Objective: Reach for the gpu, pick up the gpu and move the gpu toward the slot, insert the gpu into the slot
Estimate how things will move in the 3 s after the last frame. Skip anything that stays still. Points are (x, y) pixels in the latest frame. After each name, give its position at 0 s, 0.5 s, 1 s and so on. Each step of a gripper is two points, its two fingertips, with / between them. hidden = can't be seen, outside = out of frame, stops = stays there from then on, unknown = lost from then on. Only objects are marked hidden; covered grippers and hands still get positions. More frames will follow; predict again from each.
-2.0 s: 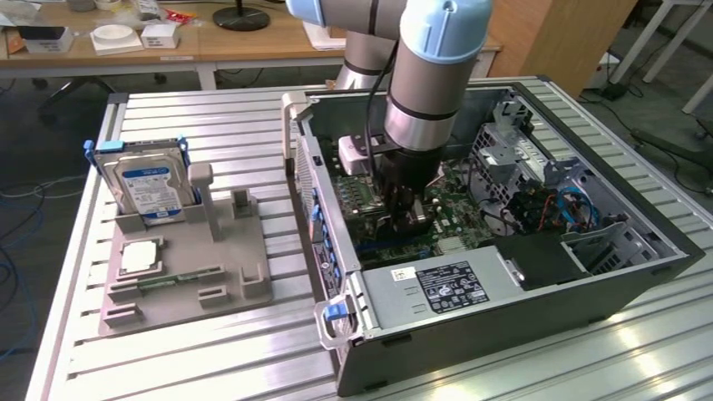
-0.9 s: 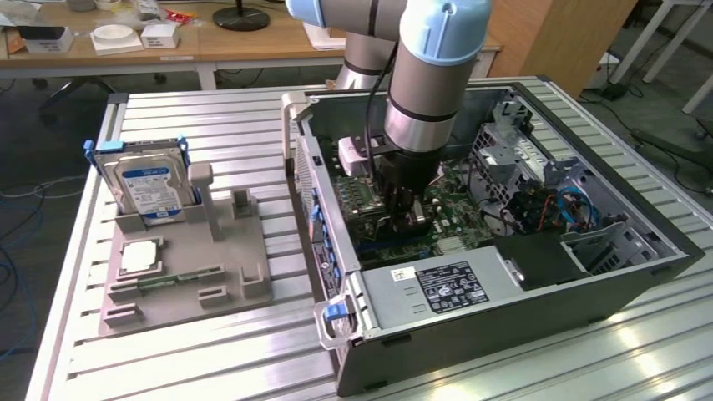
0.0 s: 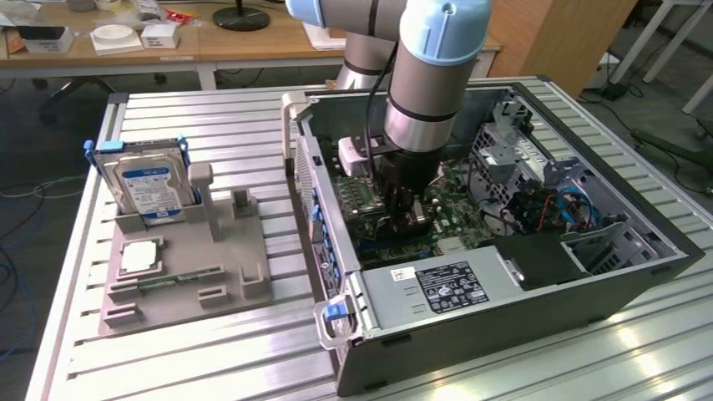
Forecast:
gripper: (388, 225)/(392, 234) (387, 225)/(391, 234) (387, 222)/(392, 234) (388, 216)/(394, 229) (390, 209)/(396, 222) (391, 205)/(397, 217) (392, 207)/(396, 215)

